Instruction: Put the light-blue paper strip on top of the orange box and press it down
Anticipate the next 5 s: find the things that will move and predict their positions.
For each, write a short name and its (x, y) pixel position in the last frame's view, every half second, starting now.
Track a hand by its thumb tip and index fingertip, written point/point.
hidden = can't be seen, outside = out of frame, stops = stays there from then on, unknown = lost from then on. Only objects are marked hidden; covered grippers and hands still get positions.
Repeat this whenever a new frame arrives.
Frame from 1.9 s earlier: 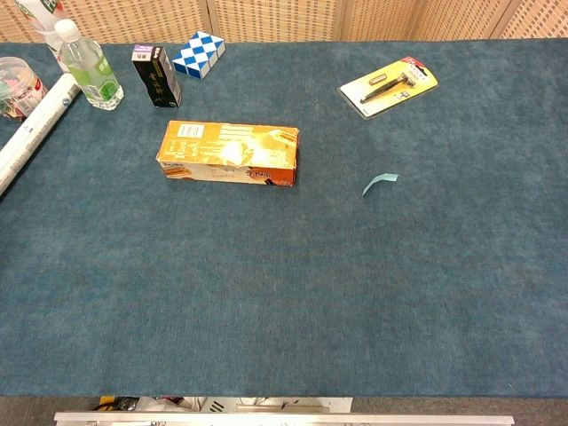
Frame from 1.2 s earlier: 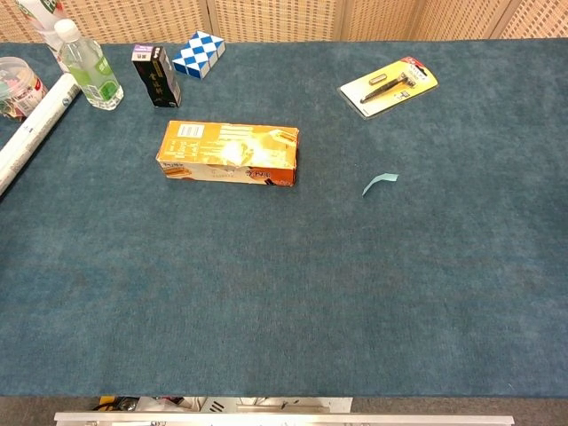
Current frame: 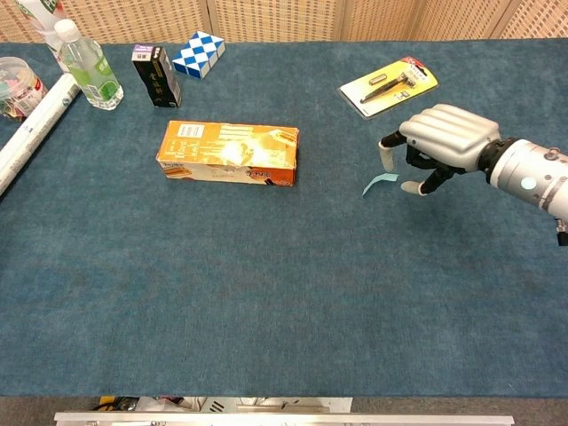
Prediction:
light-blue paper strip: (379, 180) (379, 180) (379, 180) (374, 179) (359, 169) (315, 146) (280, 140) (271, 140) (266, 141) stops
right robot hand: (402, 186)/(390, 170) (383, 191)/(372, 177) (371, 188)/(364, 179) (367, 183)/(364, 180) (353, 171)/(350, 166) (308, 141)/(305, 135) (272, 133)/(271, 127) (261, 129)/(259, 125) (254, 127)/(250, 122) (252, 125)/(247, 105) (293, 93)/(285, 61)

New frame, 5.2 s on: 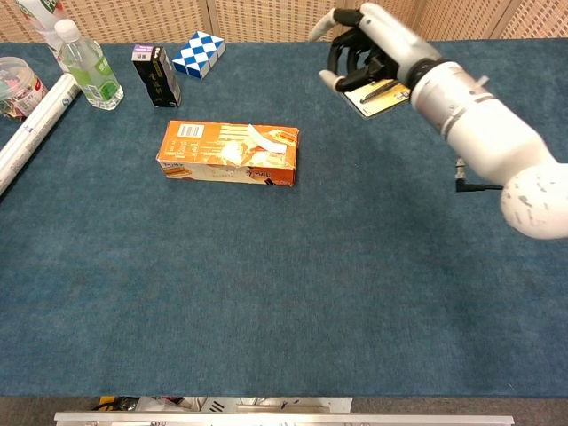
left robot hand: outside (34, 178)/(76, 118) (148, 189)/(203, 145) (210, 190)/(265, 155) (233, 183)/(283, 151) (232, 177)/(279, 147) (230, 174)/(275, 146) (229, 173)/(274, 146) (233, 181)/(279, 151) (238, 176)/(283, 146) (239, 175)/(282, 147)
right robot hand: (320, 73)/(310, 39) (449, 76)/(431, 43) (479, 65)/(461, 37) (481, 66)/(461, 40) (478, 72)/(458, 47) (480, 74)/(461, 49) (484, 74)/(465, 49) (488, 74)/(470, 49) (494, 71)/(474, 46) (497, 69)/(478, 44) (503, 70)/(483, 44)

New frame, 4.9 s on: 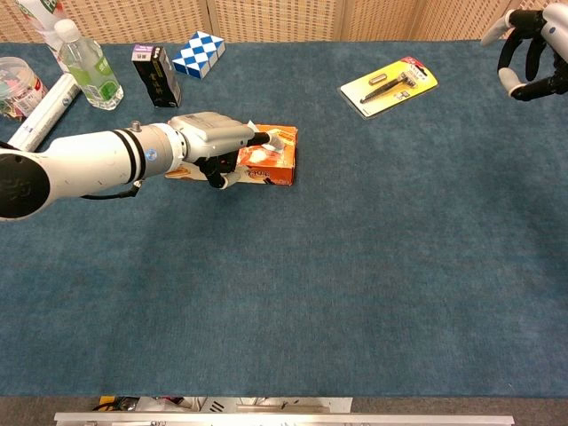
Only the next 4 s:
left robot hand: (239, 175)/(282, 147) (241, 173)/(283, 146) (234, 170)/(276, 138) (230, 173)/(274, 143) (228, 177)/(272, 147) (235, 180)/(281, 149) (238, 183)/(283, 151) (220, 162)/(266, 123) (144, 137)/(179, 80)
right robot hand: (501, 70)/(482, 44) (507, 69)/(488, 43) (508, 69)/(488, 43) (510, 69)/(490, 43) (514, 68)/(494, 42) (519, 69)/(499, 42) (523, 69)/(503, 41) (548, 64)/(529, 33) outside

